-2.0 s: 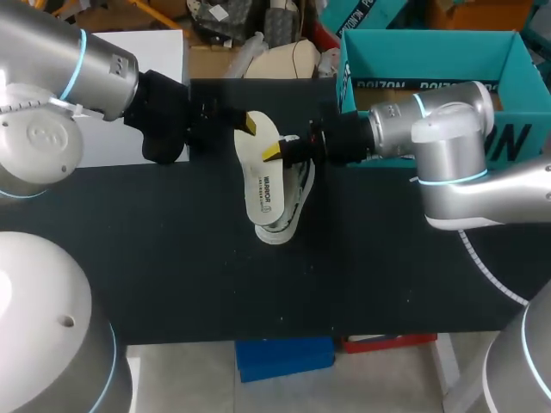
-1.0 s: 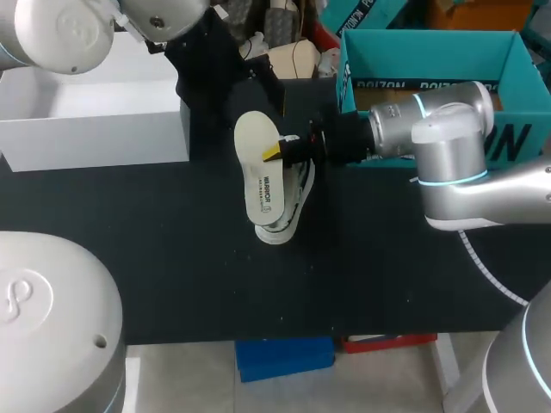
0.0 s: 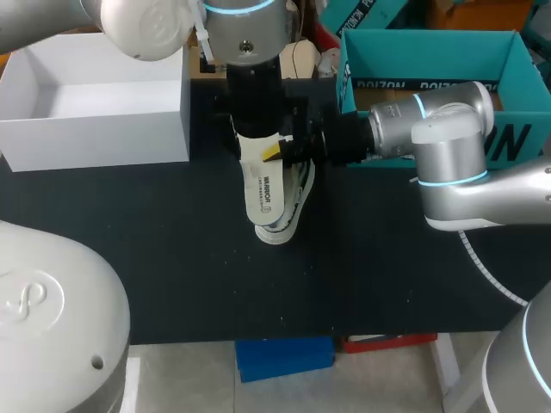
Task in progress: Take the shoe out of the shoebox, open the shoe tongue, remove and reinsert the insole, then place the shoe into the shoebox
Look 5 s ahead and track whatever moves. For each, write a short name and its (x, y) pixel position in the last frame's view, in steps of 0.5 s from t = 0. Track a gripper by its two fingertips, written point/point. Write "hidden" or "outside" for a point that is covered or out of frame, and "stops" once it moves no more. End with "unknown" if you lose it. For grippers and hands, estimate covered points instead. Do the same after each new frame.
robot's left gripper: (296, 151)/(245, 156) (299, 163)/(249, 166) (297, 153)/(248, 156) (286, 126)/(239, 130) (271, 104)/(226, 108) (272, 98)/(228, 104) (276, 115)/(229, 120) (284, 146)/(234, 150) (287, 162)/(237, 169) (259, 156)/(217, 173) (254, 146)/(224, 172)

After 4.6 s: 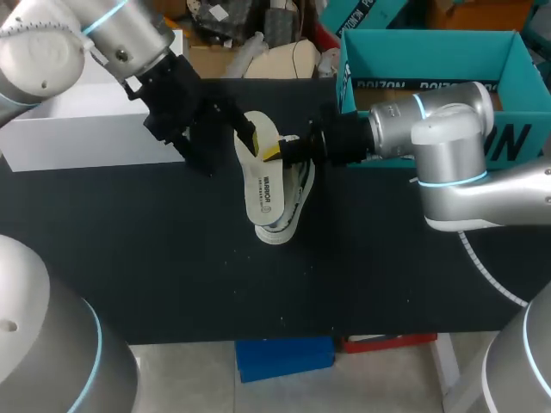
white insole: (260, 167) (260, 167) (260, 167) (260, 167) (260, 167) (260, 167) (260, 167) (260, 169) (261, 172) (255, 184) (248, 199)
robot's left gripper: (256, 155)/(217, 174) (254, 152)/(226, 177) (236, 168)/(223, 198) (232, 176)/(230, 205) (232, 177)/(236, 203) (253, 165)/(253, 178) (261, 171)/(261, 179) (266, 171)/(266, 176) (267, 175)/(267, 176) (253, 203)/(252, 205) (246, 203)/(245, 204)
robot's right gripper: (261, 158)/(261, 160) (261, 158)/(261, 160) (261, 158)/(261, 160) (261, 158)/(261, 160) (261, 158)/(261, 160) (261, 158)/(261, 160) (261, 158)/(261, 160) (261, 158)/(261, 160) (262, 153)/(266, 164) (283, 155)/(300, 177) (295, 158)/(316, 179)

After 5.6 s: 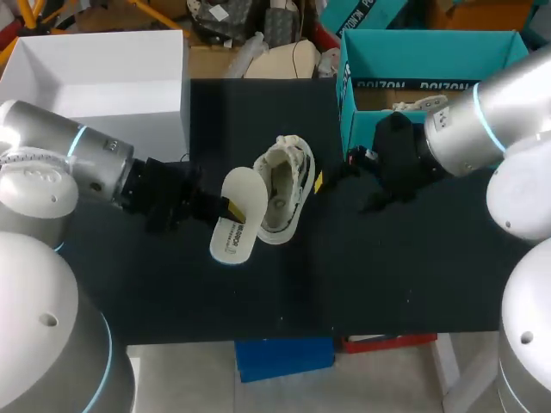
white insole: (239, 216) (244, 224) (249, 229) (257, 223) (266, 215) (273, 208) (273, 206) (273, 206) (275, 203) (280, 194) (283, 189)
robot's left gripper: (243, 220)/(242, 222) (251, 225)/(249, 227) (250, 234)/(249, 236) (257, 229)/(255, 231) (269, 220)/(267, 221) (277, 209)/(275, 210) (287, 199)/(269, 216) (270, 210)/(248, 227) (255, 225)/(254, 225) (264, 210)/(263, 211) (273, 203)/(272, 204)
robot's right gripper: (316, 188)/(349, 206) (338, 215)/(376, 233) (350, 217)/(387, 236) stops

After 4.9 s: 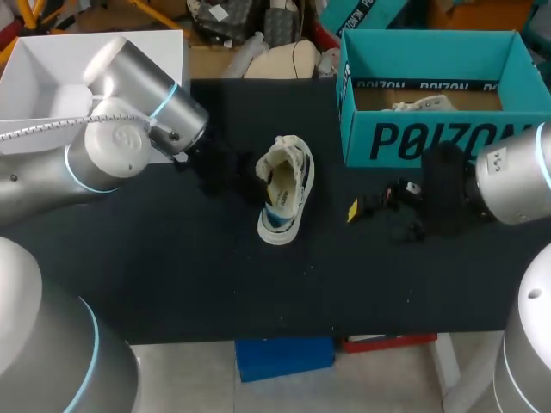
robot's left gripper: (273, 204)/(272, 205) (276, 208)/(274, 208) (276, 211)/(275, 212) (280, 219)/(271, 221) (291, 189)/(265, 200) (266, 207)/(266, 207) (268, 214)/(268, 214) (272, 217)/(272, 217) (273, 215)/(273, 215) (273, 221)/(273, 221) (283, 205)/(283, 205)

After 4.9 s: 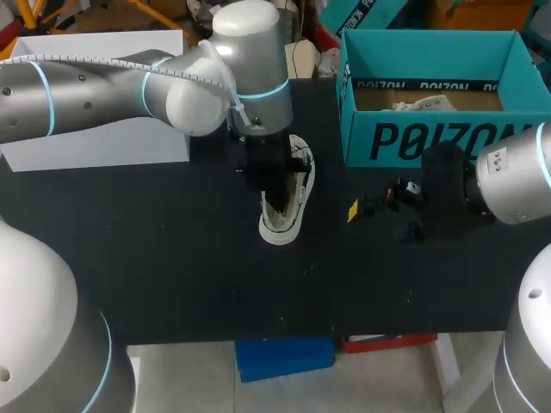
robot's left gripper: (282, 213)/(282, 213) (263, 184)/(263, 184) (258, 177)/(237, 186) (270, 170)/(230, 194) (211, 147)/(184, 180) (169, 129)/(156, 164) (158, 130)/(159, 160) (155, 130)/(162, 162) stops
robot's right gripper: (351, 217)/(388, 236) (351, 217)/(388, 236) (351, 217)/(388, 236) (351, 217)/(388, 236) (351, 217)/(388, 236) (351, 217)/(388, 236) (351, 217)/(388, 236) (351, 217)/(388, 236) (352, 218)/(390, 235) (327, 197)/(371, 203) (300, 180)/(344, 184)

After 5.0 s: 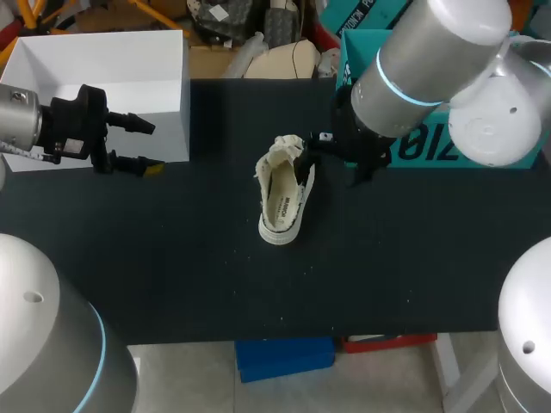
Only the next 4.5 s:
robot's left gripper: (154, 131)/(163, 163) (154, 131)/(163, 163) (154, 131)/(163, 163) (154, 131)/(163, 163) (154, 131)/(163, 163) (154, 131)/(163, 163) (162, 122)/(170, 142) (197, 117)/(198, 118) (245, 125)/(245, 125) (271, 139)/(271, 139)
robot's right gripper: (300, 180)/(344, 184) (296, 178)/(340, 177) (296, 182)/(329, 180) (297, 189)/(324, 188) (278, 181)/(320, 182) (302, 158)/(321, 160) (303, 149)/(346, 155) stops

